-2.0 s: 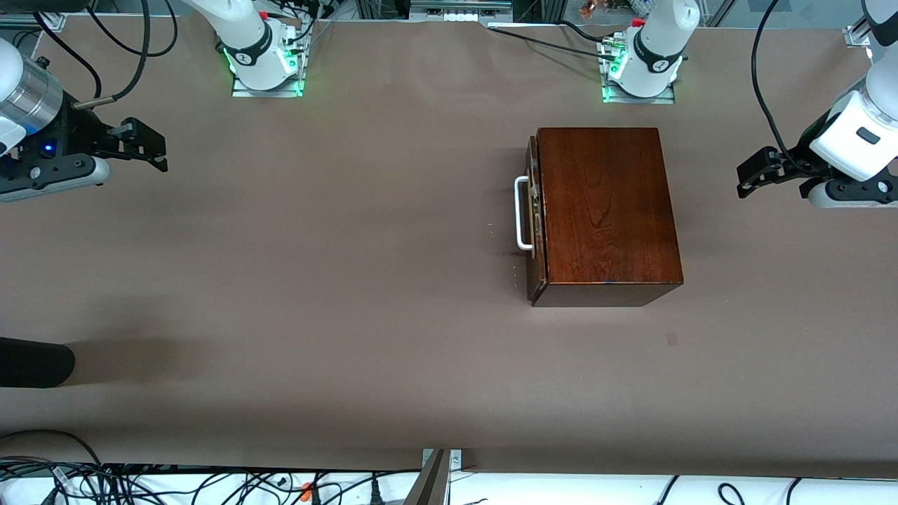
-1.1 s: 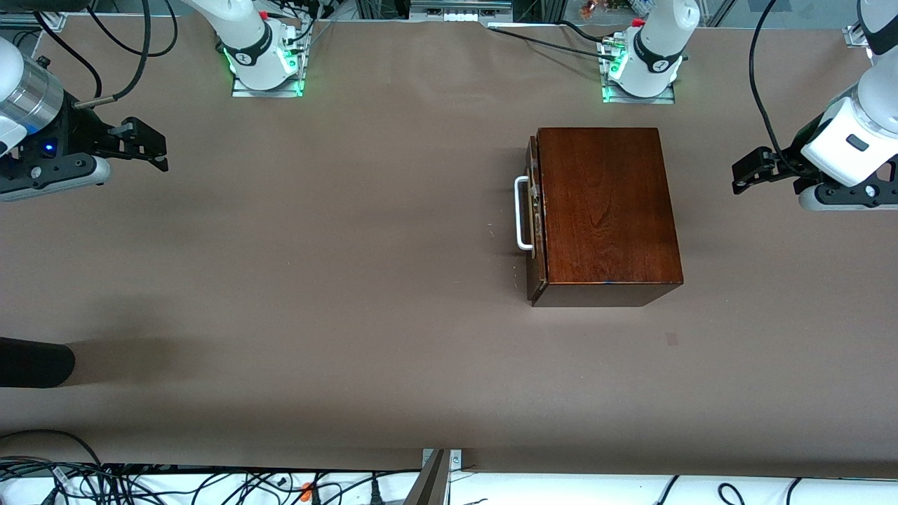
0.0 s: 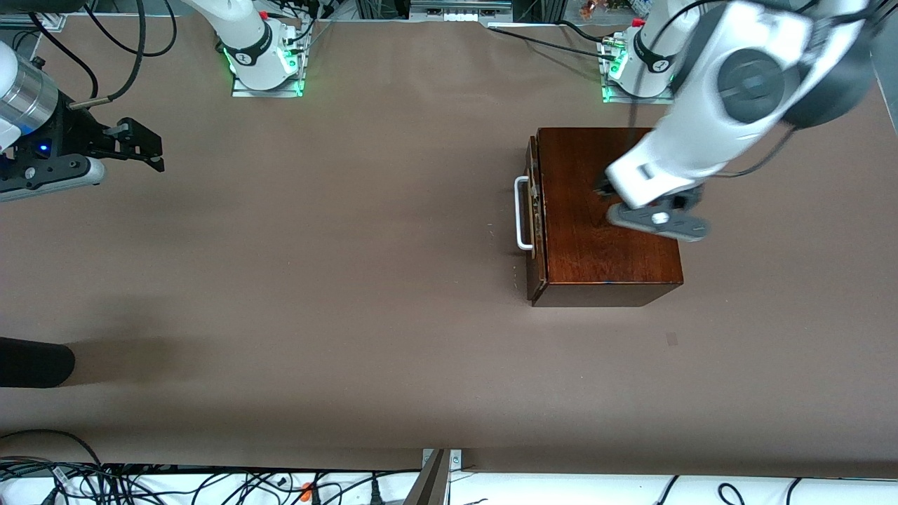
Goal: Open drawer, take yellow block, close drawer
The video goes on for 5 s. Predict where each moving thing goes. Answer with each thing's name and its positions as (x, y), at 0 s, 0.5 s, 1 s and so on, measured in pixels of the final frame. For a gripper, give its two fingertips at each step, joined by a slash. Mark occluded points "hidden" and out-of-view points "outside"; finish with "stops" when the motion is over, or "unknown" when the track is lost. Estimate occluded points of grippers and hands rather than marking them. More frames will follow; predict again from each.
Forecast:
wooden drawer with white handle: (553, 215) (553, 215) (553, 215) (553, 215) (553, 215) (553, 215) (546, 215) (538, 215) (530, 215) stops
robot's left gripper: (607, 196)/(657, 208) (515, 211)/(561, 216) (491, 208)/(532, 208) (488, 208)/(528, 208) (489, 216)/(528, 215) (486, 221)/(525, 220) (478, 225)/(516, 224) (464, 225)/(502, 223) (454, 223)/(493, 222) stops
robot's right gripper: (101, 179)/(160, 167) (101, 178)/(160, 167) (107, 178)/(166, 166) (107, 178)/(166, 166) (107, 178)/(165, 166) (107, 178)/(166, 166) (107, 179)/(165, 166) (106, 179)/(165, 166) (113, 178)/(171, 165) (130, 177)/(188, 161) (126, 177)/(184, 162)

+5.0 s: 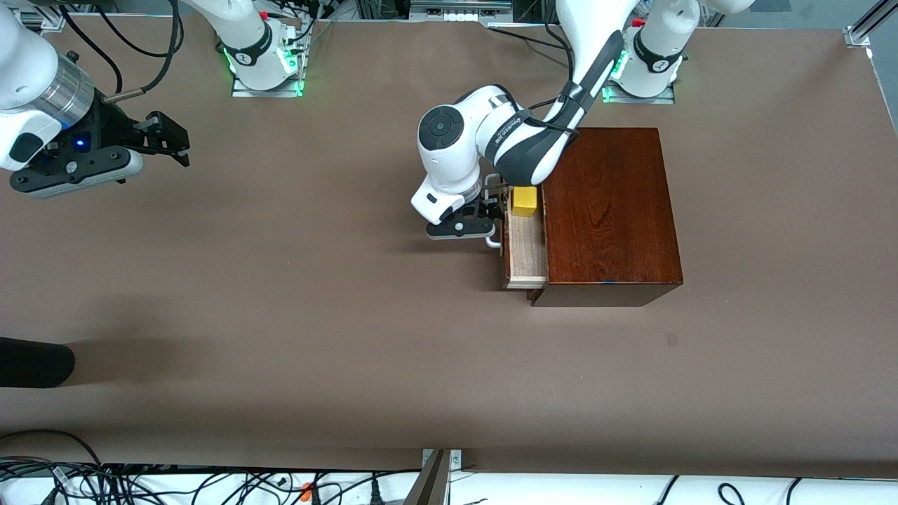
robot's left gripper: (449, 223)/(488, 221) (448, 224)/(487, 222) (446, 224)/(485, 222) (446, 223)/(485, 220) (442, 211)/(481, 207) (453, 200)/(495, 195) (553, 199)/(607, 196) (689, 196)/(751, 202) (742, 191)/(801, 196) (731, 181)/(788, 183) (731, 178)/(788, 181)

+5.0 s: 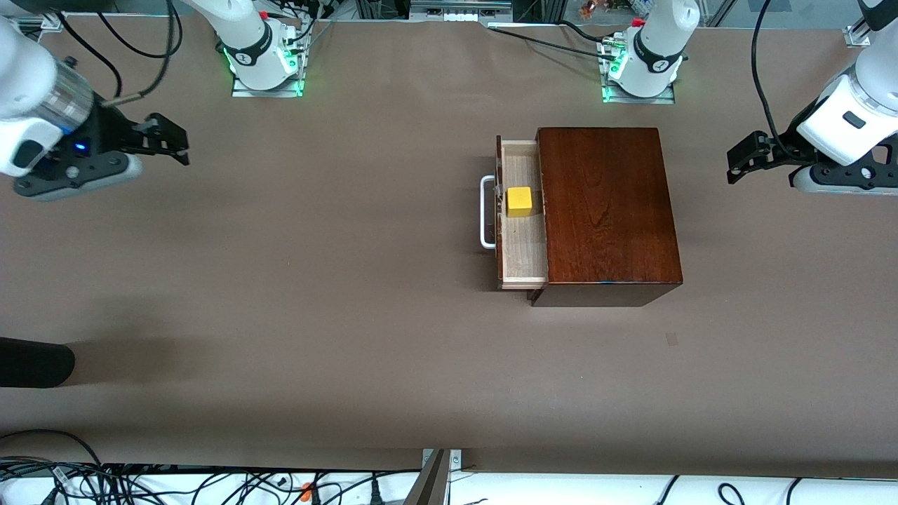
yellow block: (519, 201) (519, 201) (519, 201) (519, 201) (519, 201) (519, 201) (519, 201) (519, 198) (508, 193) (436, 198) (297, 220)
robot's left gripper: (731, 178)/(788, 181) (728, 177)/(785, 180) (724, 173)/(782, 177) (725, 172)/(782, 175) (725, 172)/(782, 175) (724, 171)/(782, 175) (719, 170)/(777, 175) (719, 170)/(777, 175) (718, 170)/(776, 175) (717, 170)/(775, 174) (706, 167)/(764, 174)
robot's right gripper: (129, 176)/(186, 161) (261, 184)/(306, 152) (432, 177)/(451, 137) (488, 192)/(496, 153) (520, 195)/(522, 159) (519, 207)/(519, 173) (517, 213)/(517, 179) (517, 213)/(517, 191) (514, 200)/(515, 180) (421, 211)/(432, 186) (291, 255)/(312, 231)

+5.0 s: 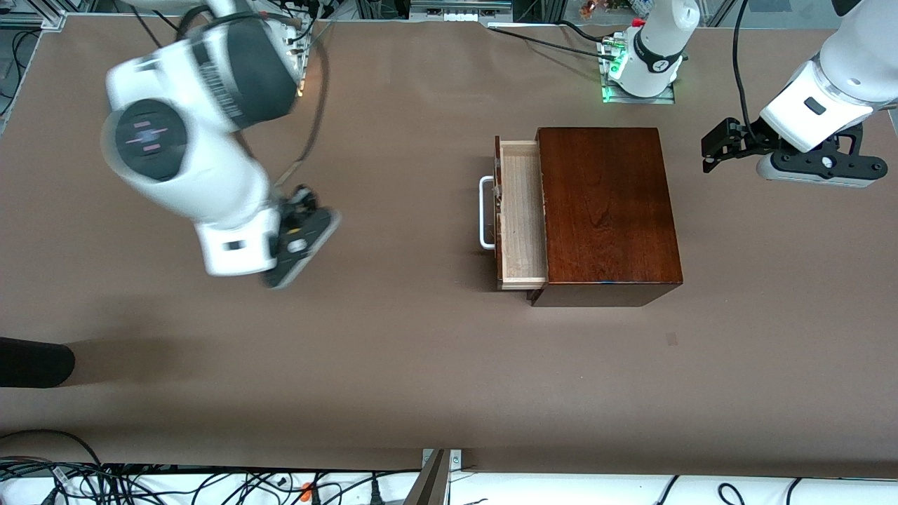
wooden drawer with white handle: (521, 215) (521, 215) (521, 215) (521, 215) (521, 215) (521, 215) (521, 215) (539, 215) (553, 215) stops
yellow block: (297, 220) (240, 258) (241, 247) (254, 242) stops
robot's left gripper: (706, 167)/(764, 174) (648, 149)/(701, 170) (564, 156)/(598, 192) (533, 187)/(553, 229) (480, 195)/(482, 238) (461, 186)/(453, 224) (467, 190)/(458, 226) (493, 192)/(485, 228) (508, 193)/(503, 231) (514, 195)/(509, 232) (517, 194)/(512, 233)
robot's right gripper: (291, 255)/(312, 231) (223, 262)/(246, 244) (229, 248)/(250, 240) (247, 245)/(268, 242) (236, 251)/(270, 245) (195, 226)/(237, 219) (140, 189)/(191, 179) (123, 176)/(176, 167) (107, 174)/(164, 166) stops

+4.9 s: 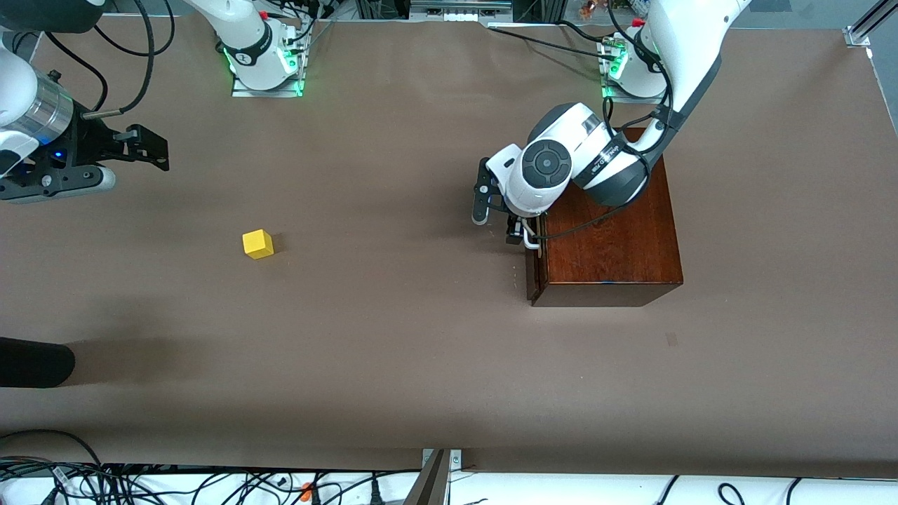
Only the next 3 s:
robot's left gripper: (517, 194)/(512, 233) (508, 184)/(510, 224) (559, 160)/(584, 203) (677, 180)/(720, 214) (746, 177)/(810, 186) (742, 170)/(802, 172) (744, 171)/(803, 172)

